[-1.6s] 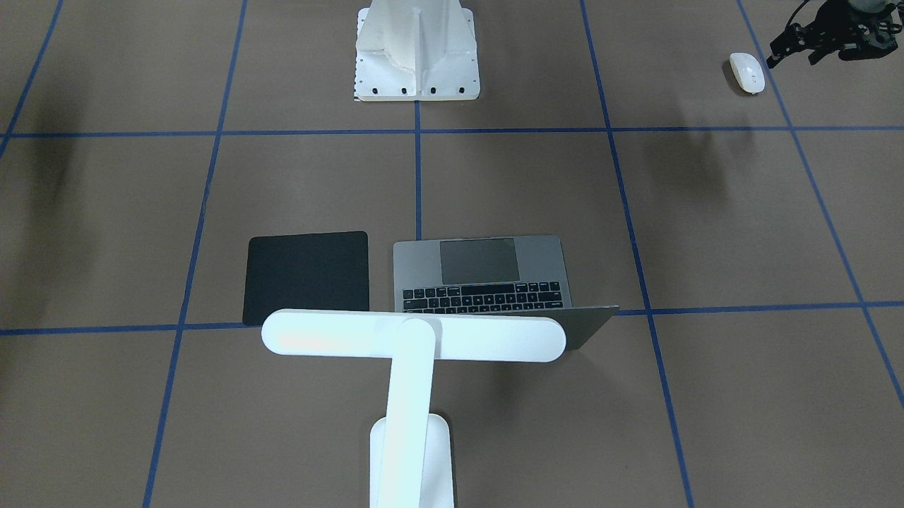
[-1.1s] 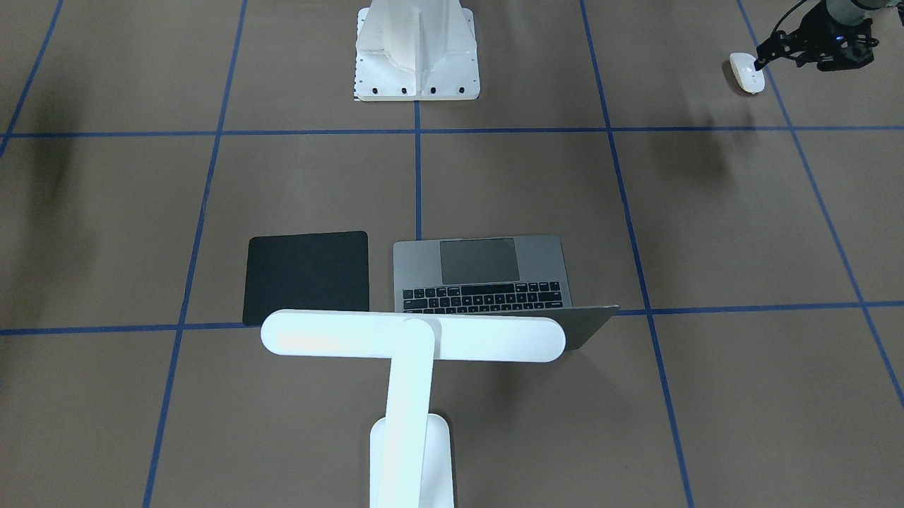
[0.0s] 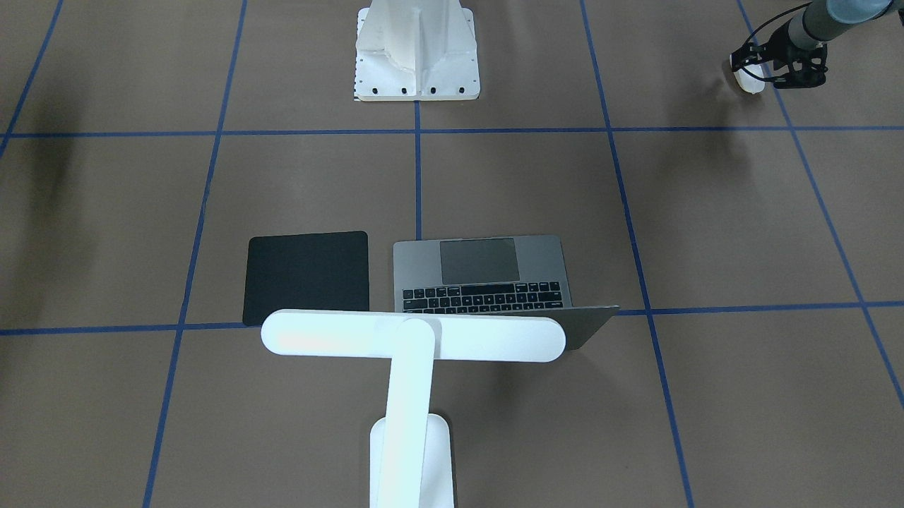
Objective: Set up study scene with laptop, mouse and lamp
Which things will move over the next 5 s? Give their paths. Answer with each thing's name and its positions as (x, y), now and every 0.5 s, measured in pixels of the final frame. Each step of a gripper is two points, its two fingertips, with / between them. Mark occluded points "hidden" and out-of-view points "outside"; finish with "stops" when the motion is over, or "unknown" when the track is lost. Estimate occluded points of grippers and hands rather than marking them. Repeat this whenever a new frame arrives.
white computer mouse: (746, 72) (746, 72) (746, 72) (746, 69) (740, 58) (711, 54) (663, 73) (593, 106) (517, 140) (431, 177) (373, 212)
robot's left gripper: (772, 67)/(734, 68) (767, 69)/(729, 69) (759, 70)/(726, 70) (756, 66)/(732, 65) (749, 58)/(726, 56) (717, 53)/(695, 50) (672, 74)/(650, 71) (609, 107)/(584, 105) (527, 131)/(496, 131) (450, 167)/(416, 169) (365, 225)/(330, 228)

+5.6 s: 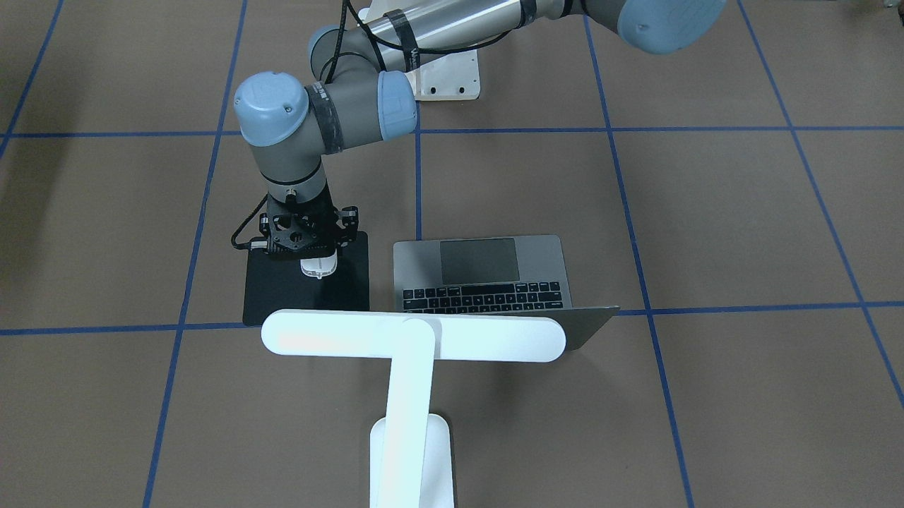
white computer mouse: (318, 254) (315, 266) (318, 273) (321, 280) stops
robot's left gripper: (337, 255)/(302, 258) (337, 271)/(301, 273) (340, 262)/(287, 264) (354, 236)/(300, 236) (469, 212)/(415, 205) (659, 219)/(602, 204) (857, 210)/(794, 195) outside/(898, 156) outside outside outside

